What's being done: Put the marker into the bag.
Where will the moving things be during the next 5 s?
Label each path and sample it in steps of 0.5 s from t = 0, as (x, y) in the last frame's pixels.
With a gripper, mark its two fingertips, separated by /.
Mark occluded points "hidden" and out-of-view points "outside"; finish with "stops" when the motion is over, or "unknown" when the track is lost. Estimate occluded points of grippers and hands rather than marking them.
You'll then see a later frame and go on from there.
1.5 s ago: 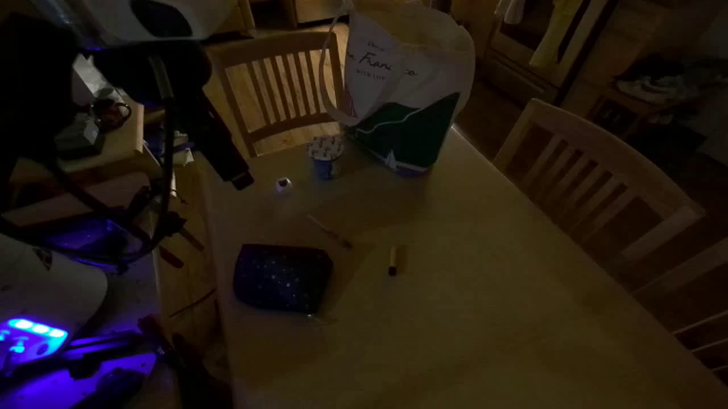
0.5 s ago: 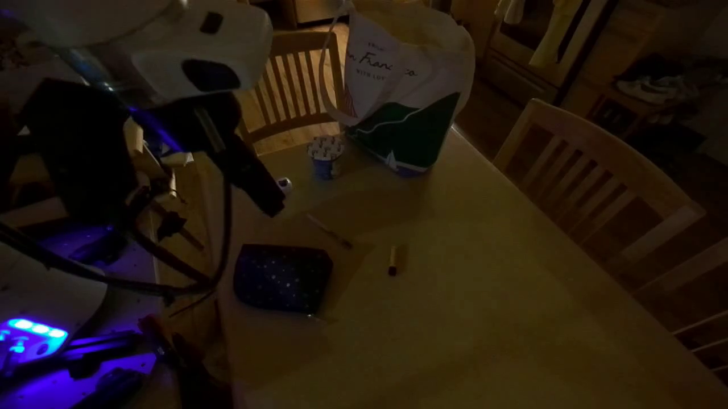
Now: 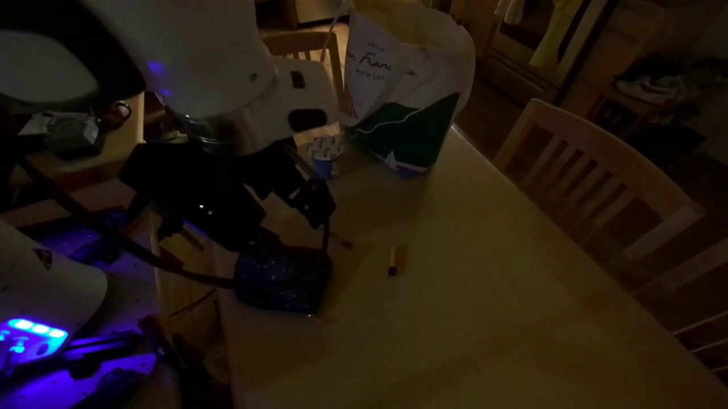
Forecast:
gripper: (315, 224)/(268, 197) (317, 217)/(263, 198) (351, 230)/(297, 220) (390, 225)/(338, 226) (397, 252)/(351, 251) (416, 256)/(370, 259) (412, 244)/(370, 246) (418, 252)/(377, 252) (415, 259)/(376, 257) (410, 258)/(389, 257) (406, 257)/(398, 256)

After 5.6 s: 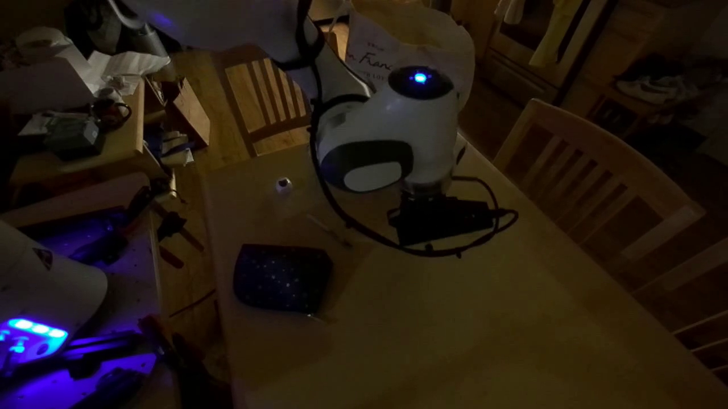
yellow marker with black cap: hidden (421, 172) (417, 142) (412, 105) (407, 67) (409, 53) (412, 43) (415, 33) (412, 33) (400, 52) (389, 58)
gripper: (427, 235)/(419, 236) (431, 180)/(424, 184) (414, 124)/(405, 128) (399, 88)/(390, 95) (401, 70)/(394, 77) (429, 33)/(427, 40) (428, 40)/(427, 47) (404, 38)/(405, 43) (406, 35)/(410, 37) (396, 63)/(402, 64) (386, 68)/(392, 69)

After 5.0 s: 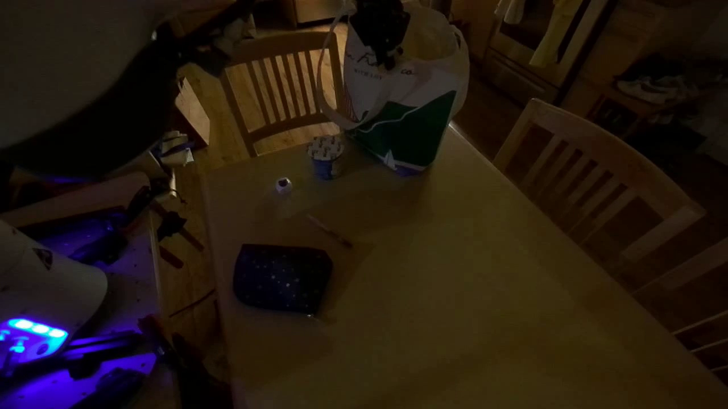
yellow marker with black cap: (389, 58) (393, 24) (362, 35) (378, 32) (409, 17) (397, 46) (389, 61) (397, 47) (409, 41) (408, 52) hidden
gripper: (386, 68)/(392, 69) (390, 36)/(396, 35) (362, 48)/(368, 47) (382, 44)/(388, 43) (416, 23)/(422, 19) (400, 61)/(406, 60) (389, 72)/(395, 71) (398, 57)/(404, 55) (413, 46)/(419, 43) (411, 61)/(417, 58) (404, 66)/(420, 59)

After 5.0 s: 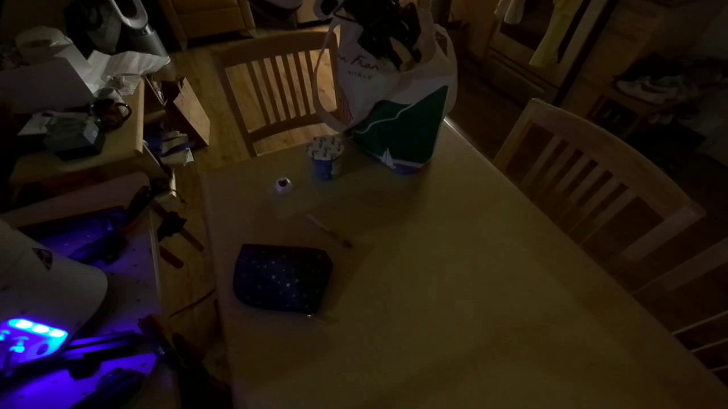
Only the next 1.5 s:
gripper: (404, 66)/(420, 59) (403, 63)/(434, 50) (433, 6)/outside outside

